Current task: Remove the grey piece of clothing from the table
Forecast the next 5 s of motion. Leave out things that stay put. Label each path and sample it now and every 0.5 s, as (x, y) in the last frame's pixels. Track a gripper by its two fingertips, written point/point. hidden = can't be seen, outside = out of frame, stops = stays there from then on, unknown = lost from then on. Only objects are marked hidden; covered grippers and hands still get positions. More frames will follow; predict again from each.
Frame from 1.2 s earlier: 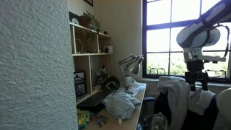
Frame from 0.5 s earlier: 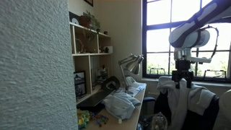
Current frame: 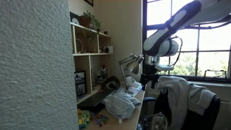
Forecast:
grey hoodie: (121, 105) (121, 105) (121, 105) (121, 105) (120, 105) (119, 105) (119, 104) (122, 103) (135, 101) (149, 99) (157, 98)
gripper: (152, 88)/(144, 90) (138, 94)/(131, 98) (127, 100)/(122, 104) (127, 107)/(124, 111) (125, 109)/(124, 109) (123, 107)/(122, 107) (119, 100)/(118, 100) (126, 96)/(125, 96) (144, 90)/(143, 91) (162, 84)/(160, 84) (172, 83)/(170, 84)

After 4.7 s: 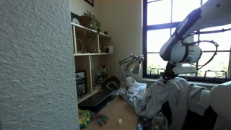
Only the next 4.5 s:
grey hoodie: (154, 97) (159, 99) (164, 101) (170, 100) (175, 98) (176, 97) (172, 98) (168, 99) (157, 116) (158, 118)
silver desk lamp: (130, 74) (130, 74) (130, 74) (130, 74) (130, 74) (132, 75) (134, 75) (137, 75) stops
gripper: (166, 83)/(165, 83) (175, 84)/(173, 84) (180, 86)/(178, 86) (192, 90)/(190, 90) (202, 87)/(200, 87) (211, 82)/(208, 82) (214, 79)/(211, 79) (180, 78)/(178, 78) (165, 81)/(159, 81) (160, 83)/(150, 82)

